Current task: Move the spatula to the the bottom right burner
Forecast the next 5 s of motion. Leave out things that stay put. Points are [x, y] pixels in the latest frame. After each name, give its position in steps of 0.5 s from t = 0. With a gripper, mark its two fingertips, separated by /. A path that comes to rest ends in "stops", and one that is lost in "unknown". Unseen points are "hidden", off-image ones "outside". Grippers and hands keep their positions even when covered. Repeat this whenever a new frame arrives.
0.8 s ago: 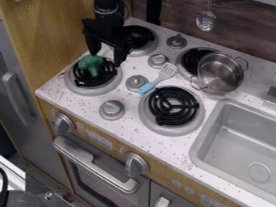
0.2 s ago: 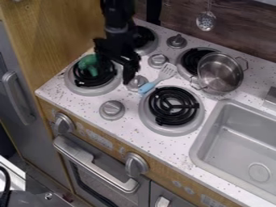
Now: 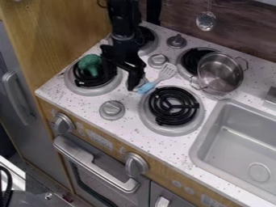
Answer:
steel pot with two handles: [220, 73] [220, 73] [220, 73] [220, 73] [220, 73] [220, 73] [220, 73] [220, 73] [221, 74] [223, 75] [226, 77]
black robot gripper: [108, 79]/[130, 90] [120, 90]/[140, 100] [124, 89]/[144, 99] [128, 90]/[144, 98] [133, 91]/[144, 97] [138, 92]/[144, 96] [144, 87]/[154, 92] [150, 80]/[167, 89] [154, 77]/[172, 85] [155, 77]/[167, 83] [156, 77]/[162, 81]

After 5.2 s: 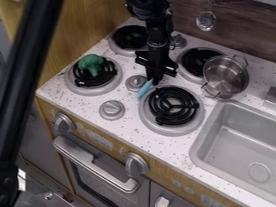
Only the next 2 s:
grey spatula with blue handle: [154, 80] [152, 87] [165, 109] [162, 117] [160, 121]
black robot gripper: [151, 82]/[156, 85] [149, 88]/[155, 91] [163, 108]/[169, 111] [160, 99]/[178, 106] [158, 93]/[184, 103]

